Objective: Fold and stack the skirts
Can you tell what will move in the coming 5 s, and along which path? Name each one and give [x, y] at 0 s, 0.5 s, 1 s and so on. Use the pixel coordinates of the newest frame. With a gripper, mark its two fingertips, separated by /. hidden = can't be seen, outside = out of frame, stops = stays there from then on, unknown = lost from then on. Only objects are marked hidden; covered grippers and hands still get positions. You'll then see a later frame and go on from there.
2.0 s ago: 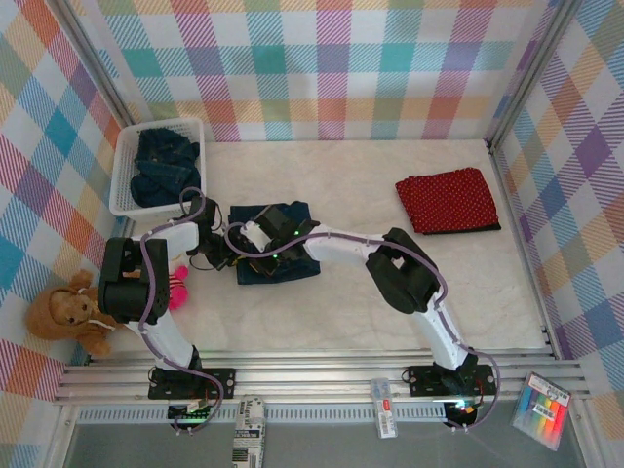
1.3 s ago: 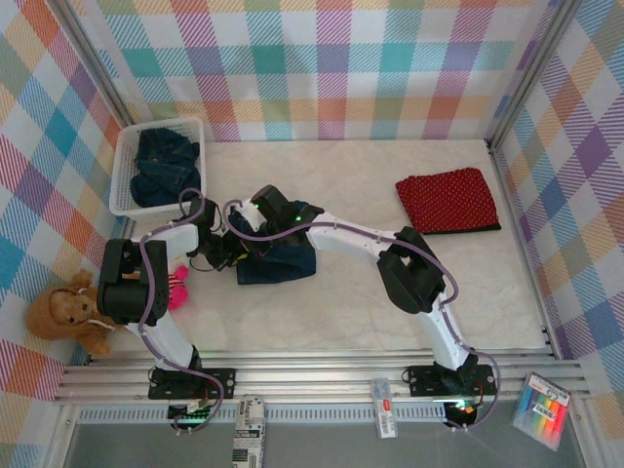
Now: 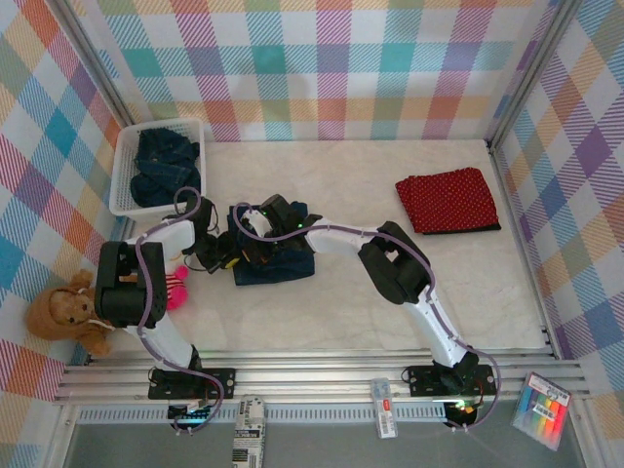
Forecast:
folded dark denim skirt: [272, 245] [271, 245] [271, 245] [271, 245] [278, 246] [302, 242] [302, 242] [301, 240] [296, 234] stops
robot's left gripper: [235, 262]/[235, 262] [231, 263]/[234, 261] [214, 236]/[220, 231] [252, 249]/[256, 245] [250, 258]/[255, 254] [283, 226]/[290, 224] [262, 217]/[274, 213] [265, 235]/[276, 229] [265, 231]/[266, 230] [255, 234]/[256, 233] [255, 234]/[256, 233]
robot's right gripper: [246, 255]/[247, 254] [243, 257]/[245, 256] [268, 215]/[268, 214] [280, 212]/[281, 212] [298, 236]/[298, 236] [326, 254]/[333, 258] [320, 214]/[330, 213] [316, 219]/[317, 219] [296, 198]/[297, 198] [297, 197]/[306, 194] [313, 205]/[313, 205]

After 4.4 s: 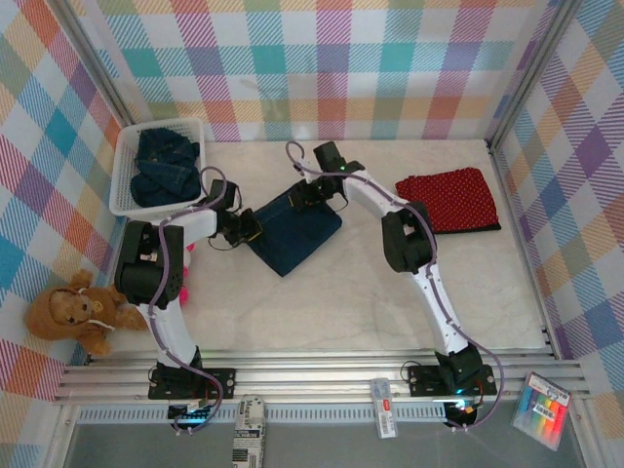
folded dark denim skirt: [293, 228] [293, 228] [299, 240] [305, 252] [306, 253] [306, 254] [312, 251] [341, 233] [371, 215] [400, 195] [426, 186]
robot's left gripper: [256, 234]/[257, 233] [256, 234]/[256, 233] [254, 233]/[255, 233] [271, 240]/[272, 240] [250, 234]/[265, 226] [279, 242]/[299, 223] [289, 239]/[309, 219] [288, 240]/[307, 218] [279, 239]/[300, 217] [256, 238]/[278, 215] [254, 242]/[276, 219]
robot's right gripper: [293, 201]/[299, 199] [316, 200]/[316, 200] [311, 221]/[311, 221] [330, 254]/[331, 255] [329, 235]/[339, 241] [319, 221]/[331, 228] [335, 236]/[360, 248] [315, 247]/[333, 257] [344, 241]/[345, 242] [414, 179]/[417, 179] [433, 167]/[435, 167]

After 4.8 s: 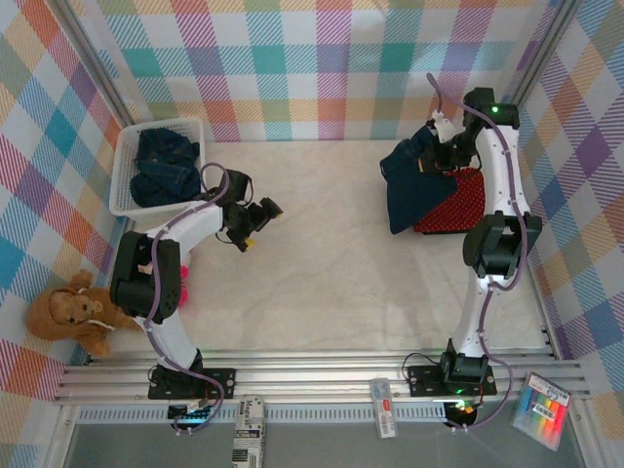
folded dark denim skirt: [417, 181] [440, 193] [443, 200] stops
denim skirt with buttons: [165, 169] [165, 169] [165, 169] [164, 168] [164, 167] [142, 105] [321, 199] [333, 224] [320, 240] [315, 237] [314, 234]
robot's left gripper: [255, 241]/[277, 217] [250, 243]/[273, 220] [187, 199]/[216, 178] [160, 191]/[184, 177] [161, 161]/[162, 160] [137, 39]/[139, 39] [308, 151]/[308, 152] [312, 205]/[330, 210] [263, 241]/[289, 227] [285, 214]/[310, 202] [304, 197]/[328, 189]
robot's right gripper: [424, 169]/[426, 169] [453, 183]/[455, 183] [468, 175]/[503, 172] [439, 176]/[472, 187] [436, 178]/[466, 192] [434, 168]/[460, 184] [415, 182]/[436, 195] [360, 224]/[382, 228] [322, 257]/[347, 267] [329, 219]/[355, 229] [294, 238]/[319, 248]

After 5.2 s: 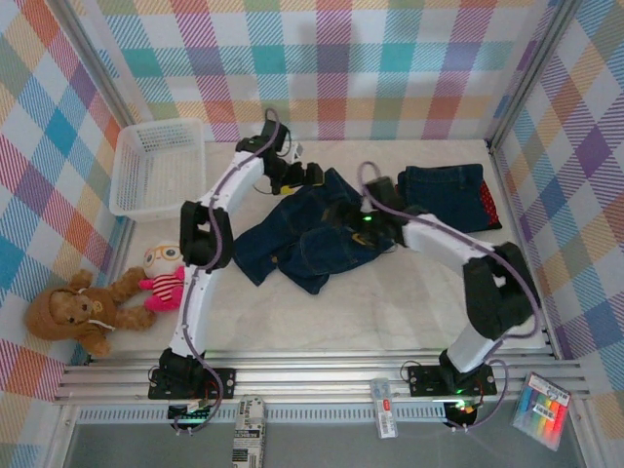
denim skirt with buttons: [313, 232] [313, 232] [313, 232] [311, 230] [309, 229] [307, 227] [307, 227] [308, 227] [310, 218] [314, 184] [311, 150]
robot's left gripper: [292, 190]/[318, 183] [239, 236]/[266, 219] [247, 274]/[266, 257] [247, 227]/[248, 226] [252, 179]/[253, 178] [238, 223]/[267, 215] [255, 283]/[268, 274] [264, 281]/[272, 275] [253, 238]/[253, 237] [211, 132]/[212, 132] [211, 58]/[211, 58]
robot's right gripper: [328, 220]/[354, 236] [387, 245]/[401, 259] [378, 245]/[388, 254] [388, 220]/[388, 220] [386, 215]/[387, 216] [383, 229]/[386, 231] [383, 229]/[386, 231] [383, 232]/[386, 234] [390, 219]/[392, 221] [402, 149]/[405, 152] [387, 86]/[390, 88]

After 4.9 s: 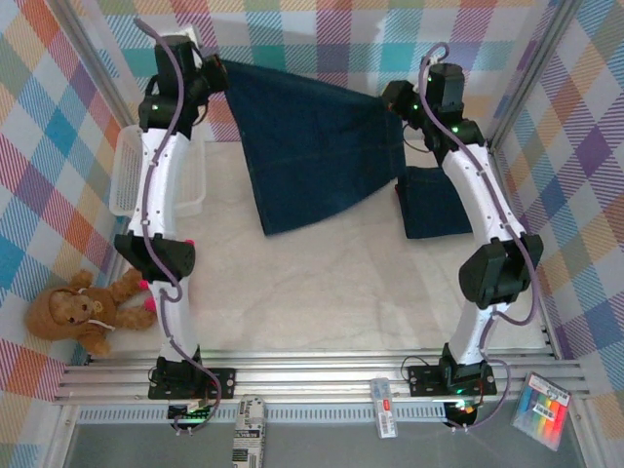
denim skirt with buttons: [312, 144] [307, 172] [301, 197] [298, 216] [300, 227] [300, 231] [300, 231] [300, 231] [299, 228] [297, 220] [295, 210]
robot's left gripper: [214, 65]/[214, 65] [220, 177]/[221, 177] [224, 241]/[252, 225] [247, 252]/[273, 235] [235, 275]/[260, 252] [213, 289]/[236, 261] [217, 313]/[235, 285] [224, 311]/[239, 287] [229, 309]/[237, 294] [216, 290]/[217, 289] [217, 173]/[217, 173]
robot's right gripper: [388, 89]/[391, 91] [377, 189]/[384, 193] [360, 225]/[383, 237] [338, 235]/[362, 251] [352, 248]/[375, 267] [375, 266]/[390, 283] [374, 271]/[381, 278] [373, 267]/[375, 270] [374, 268]/[375, 269] [373, 271]/[374, 272] [378, 203]/[379, 204]

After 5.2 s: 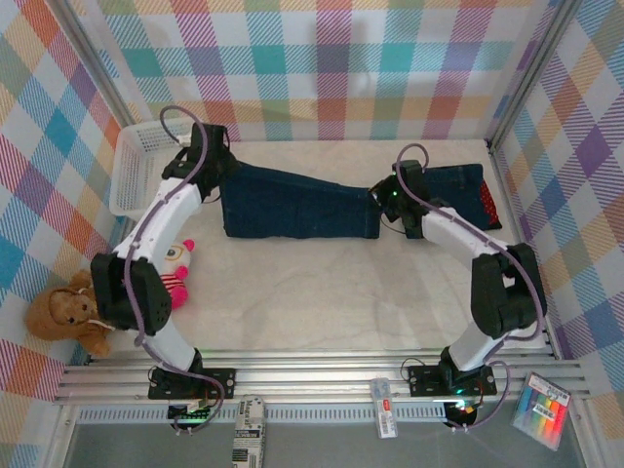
denim skirt with buttons: [293, 205] [295, 201] [295, 202] [301, 214] [302, 228] [302, 231] stops
robot's left gripper: [220, 164]/[221, 164] [234, 155]/[239, 152] [247, 178]/[272, 159] [256, 216]/[279, 197] [265, 232]/[287, 210] [313, 255]/[334, 232] [304, 251]/[328, 231] [309, 248]/[320, 241] [315, 257]/[326, 250] [314, 256]/[326, 249] [257, 238]/[271, 226]
robot's right gripper: [375, 192]/[376, 193] [372, 187]/[375, 192] [339, 177]/[360, 197] [339, 202]/[362, 219] [339, 200]/[362, 215] [338, 183]/[358, 203] [353, 195]/[374, 216] [376, 241]/[395, 264] [369, 234]/[384, 257] [374, 243]/[376, 246] [384, 242]/[385, 243]

